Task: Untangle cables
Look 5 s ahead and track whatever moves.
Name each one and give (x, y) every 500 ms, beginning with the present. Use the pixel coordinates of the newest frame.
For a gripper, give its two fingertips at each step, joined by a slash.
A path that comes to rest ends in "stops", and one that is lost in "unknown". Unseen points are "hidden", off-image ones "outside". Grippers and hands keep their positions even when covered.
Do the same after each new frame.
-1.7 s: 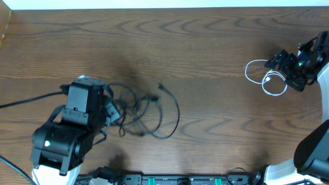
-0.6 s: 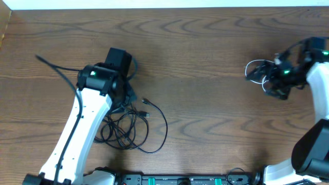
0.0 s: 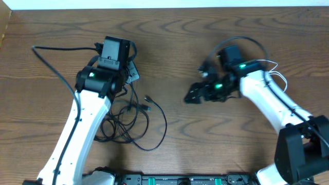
tangled black cables: (129, 122) (132, 114) (132, 111) (130, 112) (130, 114) (137, 113) (153, 105) (170, 98) stops
robot's left gripper: (124, 70)/(125, 70) (111, 59)/(112, 59) (101, 85)/(102, 84) (80, 108)/(81, 107) (88, 105)/(89, 104) (98, 104)/(99, 103) (115, 97)/(116, 97) (125, 103)/(130, 101) (119, 105)/(139, 100) stops
robot's right gripper: (185, 100)/(202, 99) (156, 109)/(171, 101) (143, 112)/(160, 105) (142, 113)/(153, 107) (147, 116)/(153, 112) (173, 103)/(173, 103) (193, 93)/(193, 93) (207, 88)/(208, 88) stops

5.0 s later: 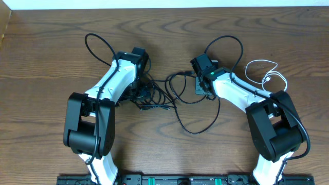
robot's left gripper: (118, 105)/(140, 100) (118, 105)/(140, 100) (118, 105)/(140, 100) (118, 105)/(140, 100) (118, 105)/(140, 100) (118, 105)/(140, 100) (118, 105)/(140, 100) (119, 102)/(141, 96) (120, 92)/(134, 88) (119, 87)/(135, 80) (127, 84)/(128, 83)
robot's right gripper: (207, 88)/(209, 88) (209, 92)/(209, 92) (209, 94)/(209, 94) (209, 93)/(209, 93) (203, 90)/(204, 90) (203, 90)/(205, 90) (203, 90)/(203, 90) (199, 96)/(199, 96) (193, 86)/(194, 86) (173, 85)/(184, 84) (158, 109)/(165, 107)

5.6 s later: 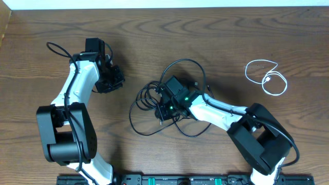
tangled black cables: (168, 105) (167, 104) (169, 104) (167, 105) (164, 104) (160, 102) (158, 102) (160, 103) (163, 103) (166, 102) (167, 101)
robot's right gripper: (156, 114)/(160, 113) (149, 96)/(157, 93) (147, 89)/(151, 87) (146, 97)/(146, 97) (136, 73)/(136, 73) (142, 67)/(142, 67) (135, 72)/(135, 72) (154, 88)/(154, 88) (164, 98)/(164, 98) (161, 105)/(163, 104) (151, 100)/(167, 89)

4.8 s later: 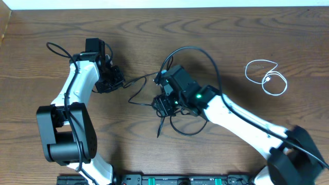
robot's left gripper: (118, 86)/(121, 84) (116, 87)/(122, 84) (113, 88)/(126, 82) (112, 87)/(127, 79) (112, 87)/(127, 79) (112, 87)/(127, 79) (112, 87)/(127, 80) (123, 83)/(138, 77) (125, 82)/(138, 76) (128, 85)/(141, 79) (127, 71)/(143, 70)
robot's right gripper: (153, 105)/(164, 98) (156, 101)/(177, 88) (157, 100)/(179, 88) (157, 100)/(179, 88) (157, 100)/(179, 88) (157, 100)/(179, 88) (159, 91)/(182, 79) (186, 89)/(210, 92) (186, 101)/(209, 103) (186, 99)/(208, 102) (186, 101)/(205, 106)

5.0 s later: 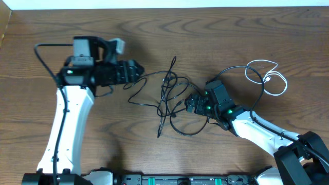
tangled black cables: (169, 99) (169, 99) (167, 100) (164, 103) (164, 105) (163, 107) (164, 107) (166, 105) (166, 104) (163, 104) (163, 105)
robot's left gripper: (127, 71)/(143, 70) (155, 78)/(173, 82) (165, 86)/(166, 86) (159, 79)/(160, 80) (154, 82)/(154, 83) (156, 91)/(157, 91) (163, 93)/(163, 94) (162, 91)/(162, 92) (145, 83)/(146, 83) (102, 91)/(103, 91) (84, 105)/(85, 104)
robot's right gripper: (186, 101)/(205, 106) (186, 102)/(206, 107) (185, 102)/(205, 107) (188, 105)/(199, 107) (180, 95)/(184, 94) (177, 92)/(182, 93) (170, 89)/(180, 93) (184, 100)/(184, 100) (195, 102)/(195, 102) (205, 105)/(205, 105) (215, 105)/(215, 105)

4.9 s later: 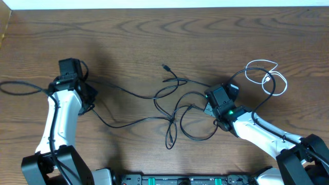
tangled black cables: (163, 105) (163, 106) (167, 106) (171, 106) (174, 106) stops
robot's left gripper: (85, 103)/(86, 102) (85, 108)/(93, 96) (96, 102)/(110, 88) (128, 94)/(146, 86) (152, 97)/(171, 96) (152, 103)/(170, 102) (156, 104)/(160, 104) (155, 103)/(158, 103) (155, 103)/(158, 103) (152, 103)/(160, 102) (140, 101)/(163, 100)
robot's right gripper: (215, 105)/(215, 105) (215, 105)/(215, 105) (215, 105)/(215, 105) (214, 103)/(214, 103) (211, 103)/(211, 103) (209, 102)/(209, 102) (208, 102)/(208, 103) (208, 102)/(208, 103) (208, 102)/(208, 103) (207, 102)/(209, 103) (204, 101)/(211, 104)

